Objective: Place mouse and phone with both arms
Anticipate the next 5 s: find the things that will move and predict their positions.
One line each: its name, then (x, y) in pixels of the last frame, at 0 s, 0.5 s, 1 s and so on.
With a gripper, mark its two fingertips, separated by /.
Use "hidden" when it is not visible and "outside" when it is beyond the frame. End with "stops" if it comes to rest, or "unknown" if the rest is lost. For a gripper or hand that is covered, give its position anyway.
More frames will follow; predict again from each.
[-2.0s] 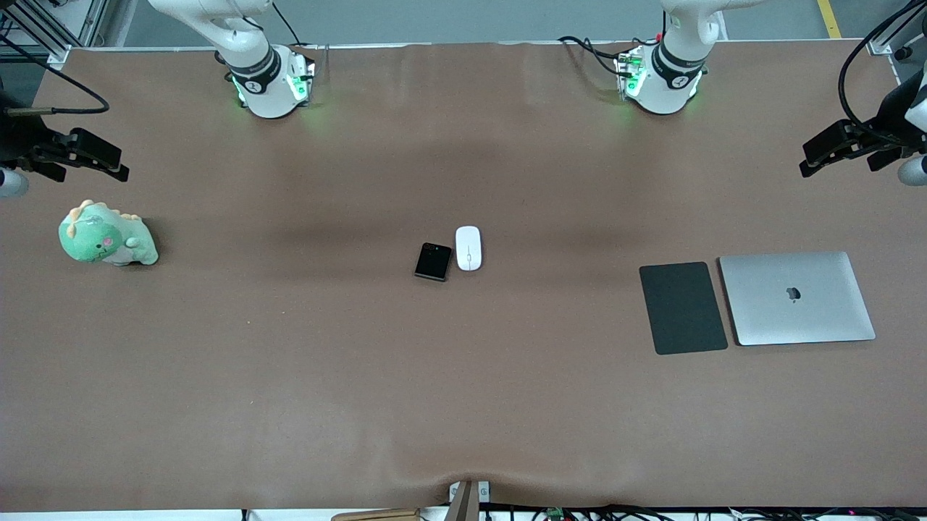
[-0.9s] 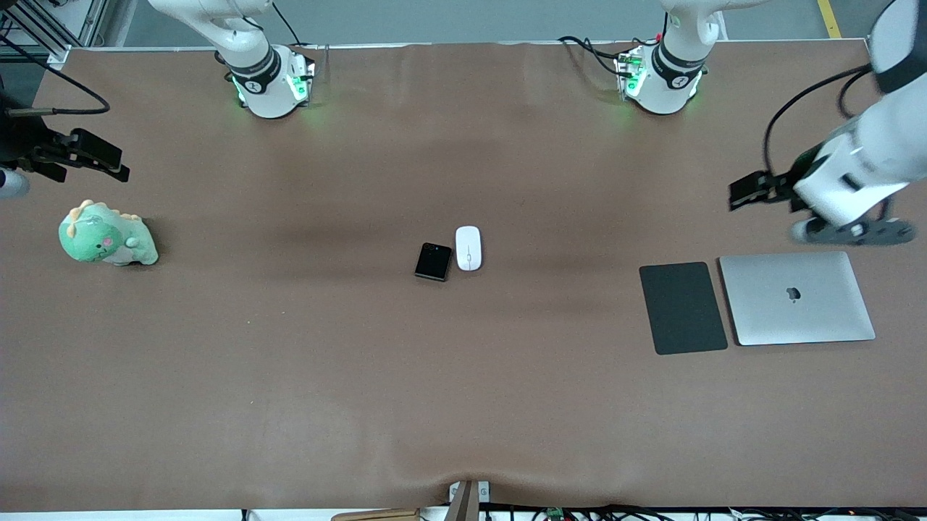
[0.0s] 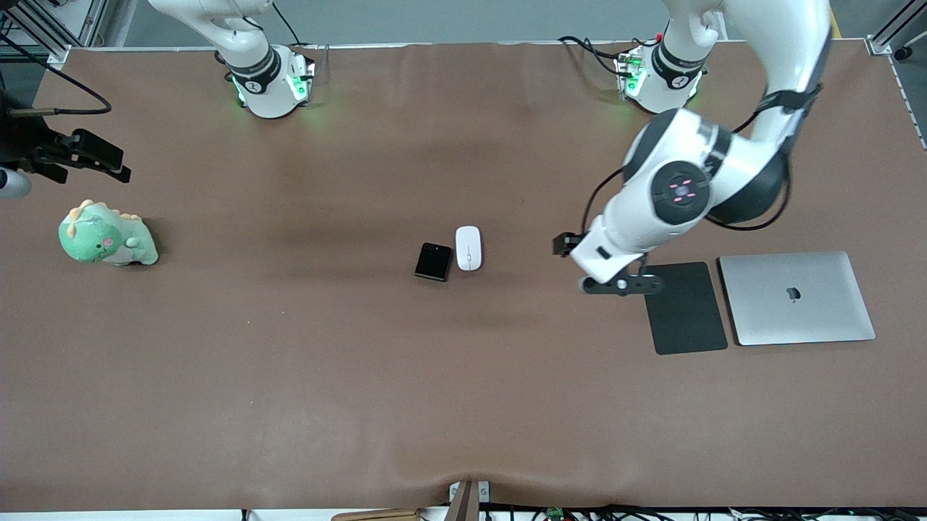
robot's left gripper: (563, 254)/(608, 253) (498, 261)/(539, 257) (470, 264)/(505, 258) (457, 260)/(490, 254) (454, 256)/(486, 251) (455, 253)/(486, 249) (458, 253)/(484, 250) (460, 254)/(482, 251) (476, 268)/(499, 264) (522, 301)/(546, 295) (577, 315)/(604, 308)
robot's right gripper: (69, 178)/(127, 177) (75, 183)/(133, 182) (127, 217)/(180, 215) (207, 255)/(257, 255) (301, 260)/(347, 263) (337, 253)/(381, 257) (374, 259)/(414, 265) (375, 267)/(412, 273) (385, 264)/(423, 270) (409, 261)/(445, 267) (411, 265)/(447, 272)

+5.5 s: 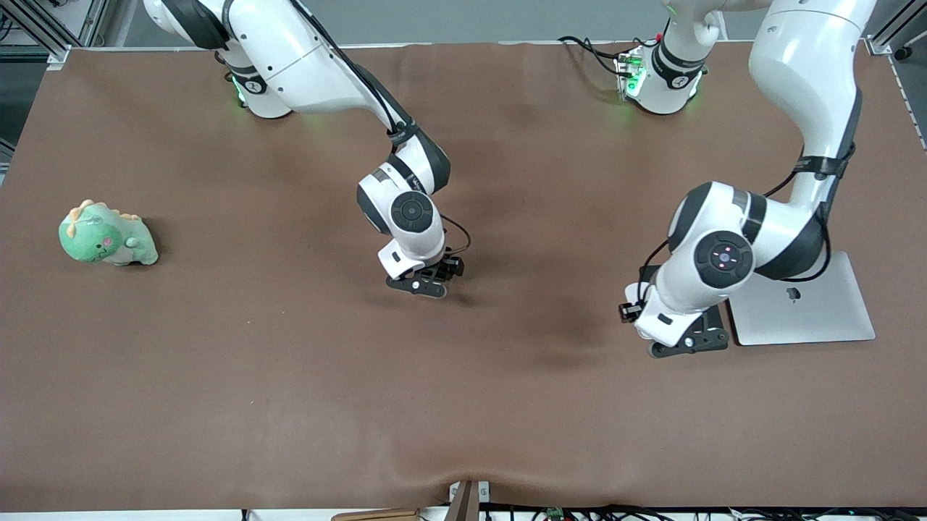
white computer mouse: (640, 305) (680, 307) (704, 303) (694, 304) (691, 311) (686, 314) stops
small black phone: (433, 262) (433, 262) (423, 268) (337, 276) (244, 276) (191, 274) (176, 273) stops
robot's left gripper: (632, 319)/(660, 313) (672, 319)/(699, 314) (696, 312)/(722, 308) (682, 311)/(707, 308) (682, 317)/(705, 317) (673, 319)/(697, 318) (671, 324)/(709, 323) (717, 327)/(764, 325) (781, 294)/(838, 287) (810, 235)/(874, 224) (819, 199)/(884, 187)
robot's right gripper: (414, 267)/(449, 274) (416, 271)/(445, 278) (404, 275)/(433, 284) (311, 288)/(343, 300) (222, 289)/(255, 296) (162, 283)/(193, 286) (165, 286)/(194, 288) (161, 286)/(190, 287) (155, 284)/(189, 286) (154, 292)/(192, 291) (152, 282)/(195, 281)

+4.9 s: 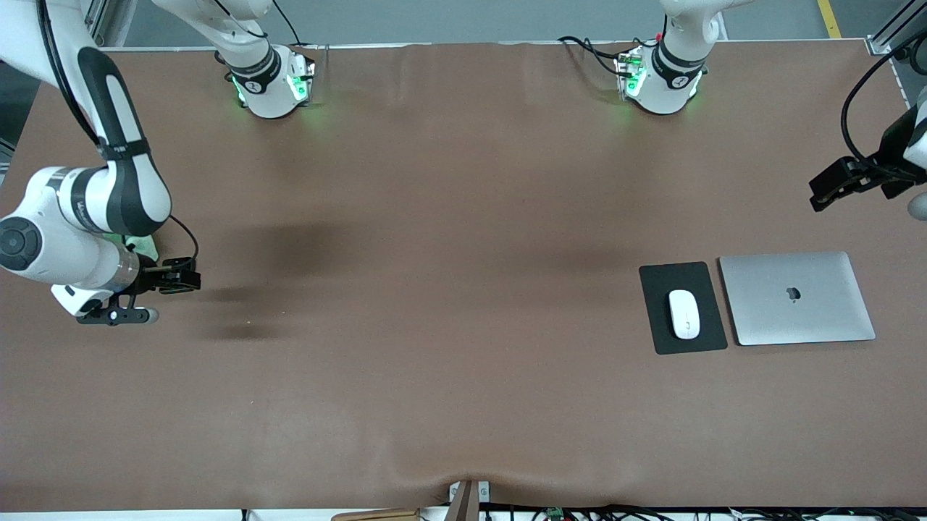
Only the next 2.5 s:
robot's left gripper: (816, 207)/(882, 194) (820, 183)/(885, 172) (808, 179)/(872, 170) (793, 172)/(857, 164) stops
robot's right gripper: (154, 286)/(196, 285) (132, 255)/(178, 255) (113, 213)/(166, 210) (114, 188)/(170, 185) (82, 182)/(139, 177) (81, 181)/(139, 176)

